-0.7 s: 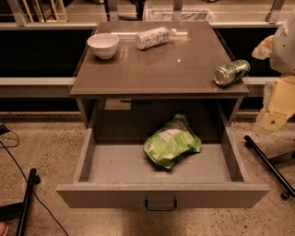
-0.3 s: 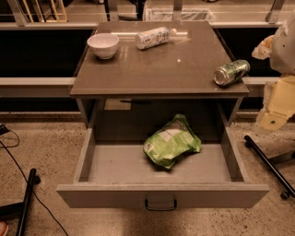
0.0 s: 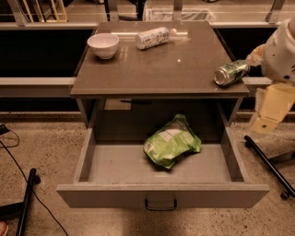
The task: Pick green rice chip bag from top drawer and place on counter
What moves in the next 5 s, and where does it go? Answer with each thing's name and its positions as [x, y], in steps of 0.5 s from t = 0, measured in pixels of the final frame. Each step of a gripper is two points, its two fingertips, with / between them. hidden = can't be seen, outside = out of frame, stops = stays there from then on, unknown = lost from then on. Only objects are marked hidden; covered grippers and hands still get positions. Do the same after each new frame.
green rice chip bag: [171, 142] [171, 142] [171, 142] [171, 142] [171, 142] [171, 142] [171, 141] [169, 141] [165, 142] [163, 134] [168, 108]
robot gripper: [246, 62]/[253, 134] [201, 102]/[216, 167] [183, 122]/[202, 186] [178, 125]/[199, 187] [173, 120]/[196, 173] [169, 119]/[193, 165] [157, 128]/[178, 161] [158, 132]/[175, 156] [155, 135]/[173, 153] [153, 126]/[176, 145] [155, 96]/[188, 121]

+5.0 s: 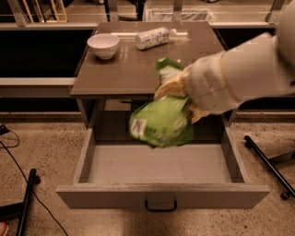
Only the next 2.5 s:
green rice chip bag: [168, 108] [175, 88] [183, 69] [171, 49] [134, 37] [115, 32]
robot gripper: [155, 96]/[188, 121] [166, 75]/[189, 100] [176, 53]/[190, 79] [165, 33]/[172, 59] [130, 24]/[134, 48] [112, 21]/[115, 43]

